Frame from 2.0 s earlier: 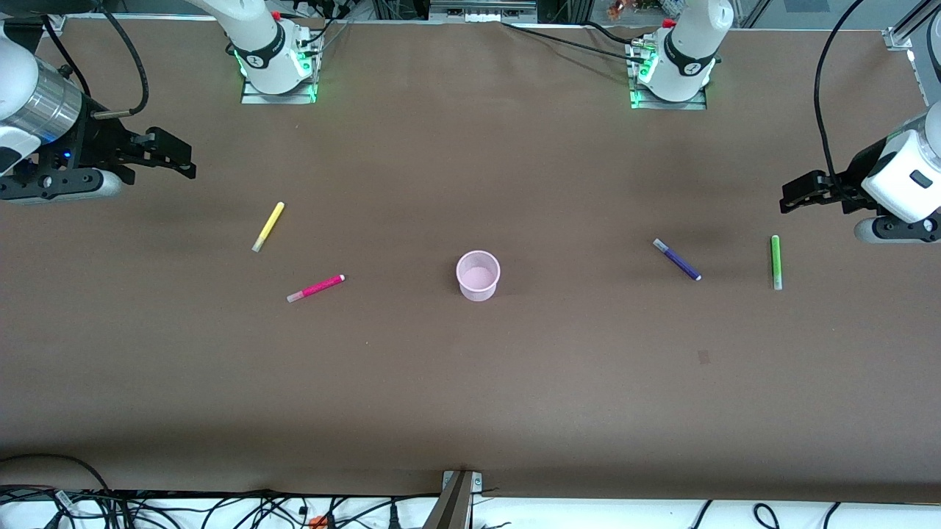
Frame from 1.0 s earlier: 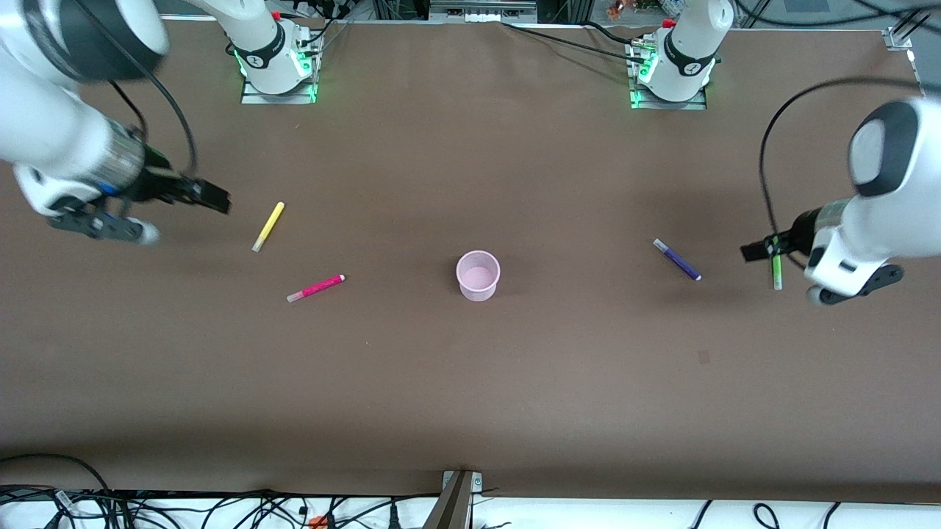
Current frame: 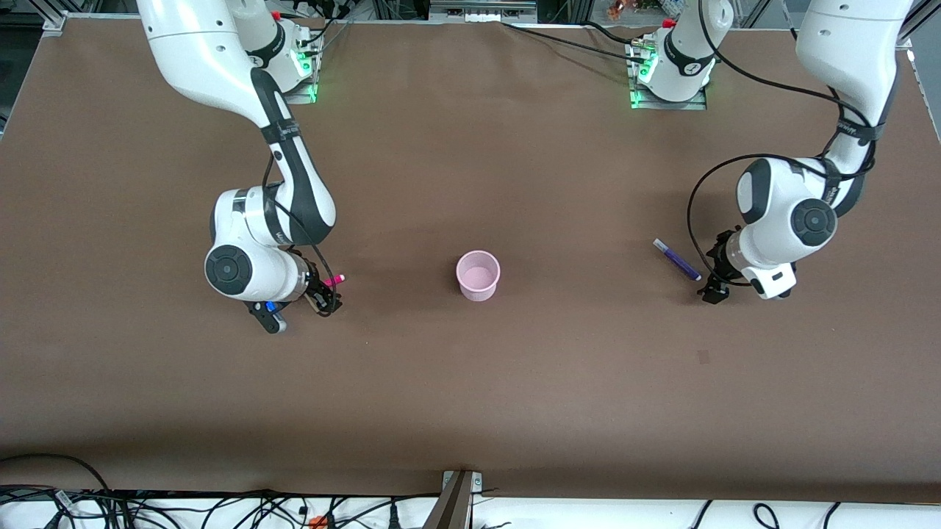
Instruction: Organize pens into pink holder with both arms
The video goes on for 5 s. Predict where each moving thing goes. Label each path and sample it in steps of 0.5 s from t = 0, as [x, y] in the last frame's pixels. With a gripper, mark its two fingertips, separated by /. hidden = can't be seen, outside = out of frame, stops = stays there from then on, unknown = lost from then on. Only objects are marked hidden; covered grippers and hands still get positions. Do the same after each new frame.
pink pen: [316, 288] [316, 288] [316, 291] [322, 294] [342, 280] [382, 258] [428, 250] [453, 253] [462, 257] [471, 262] [478, 269]
purple pen: [676, 259] [676, 259] [672, 270] [687, 268] [672, 264] [622, 263] [586, 271] [584, 275] stops
robot's left gripper: [699, 294]/[707, 258] [685, 291]/[691, 258] [686, 281]/[687, 271] [703, 289]/[704, 282] [701, 277]/[702, 269] [632, 273]/[634, 265] [604, 283]/[605, 275] [602, 286]/[603, 278] stops
robot's right gripper: [312, 269]/[335, 298] [325, 274]/[340, 294] [333, 278]/[341, 289] [336, 280]/[340, 285] [355, 262]/[360, 267] [399, 238]/[404, 244] [439, 229]/[443, 236] [475, 237]/[478, 245] [492, 243]/[494, 251] [494, 245]/[496, 253] [489, 248]/[492, 260]

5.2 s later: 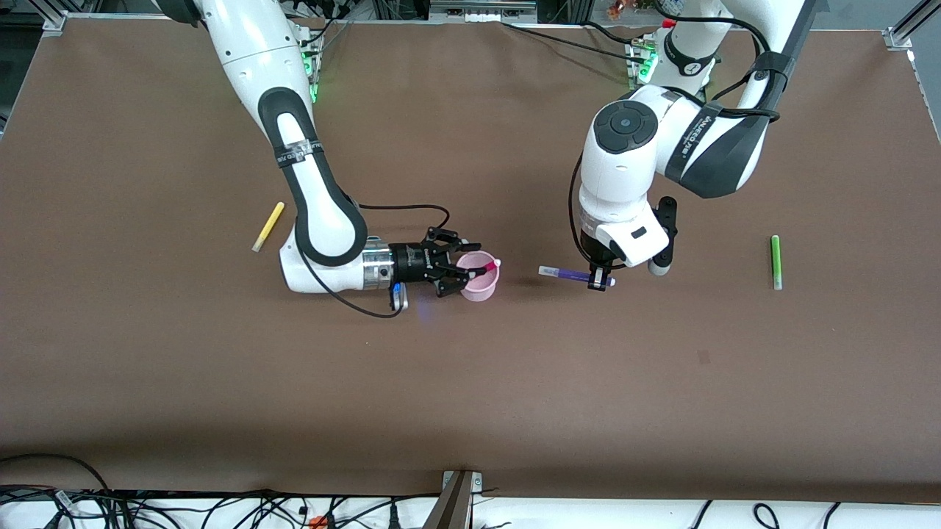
purple pen: [576, 276] [559, 281] [524, 285] [507, 275] [501, 270] [497, 271] [495, 275] [492, 278] [490, 278] [484, 280] [481, 281]
robot's left gripper: [594, 286]/[596, 278] [577, 291]/[578, 283] [538, 299]/[541, 292] [520, 282]/[524, 276] [513, 281]/[517, 275] [510, 282]/[514, 276] [505, 283]/[509, 277] [505, 288]/[510, 282] [502, 292]/[510, 280] [507, 307]/[524, 283] [598, 316]/[626, 274]
robot's right gripper: [481, 247]/[487, 268] [385, 269]/[399, 302] [267, 248]/[300, 266] [156, 195]/[204, 197] [139, 175]/[194, 173] [97, 156]/[156, 155] [87, 154]/[148, 153] [77, 153]/[141, 152] stops

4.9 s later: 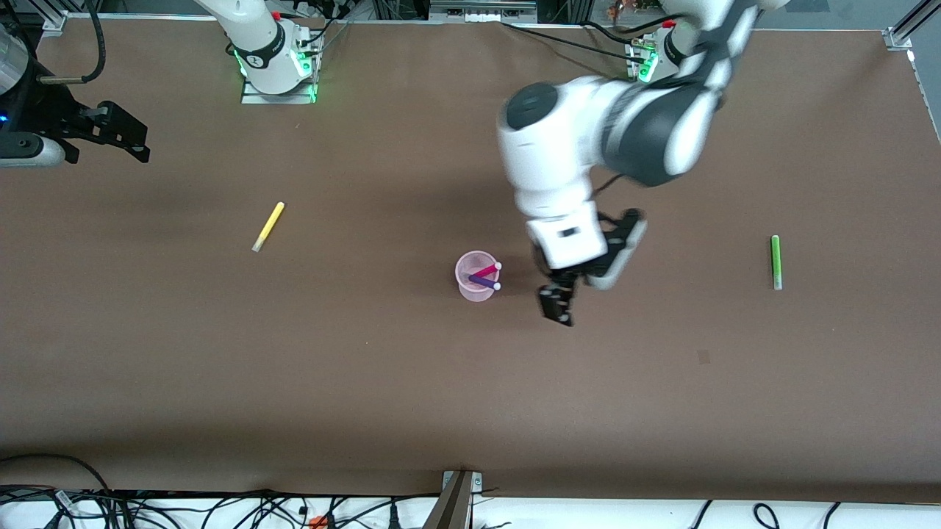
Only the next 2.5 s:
robot's left gripper: [568, 322]/[590, 286] [678, 280]/[720, 245] [758, 244]/[815, 233] [764, 205]/[822, 203] [777, 207]/[833, 205] [780, 212]/[835, 209]

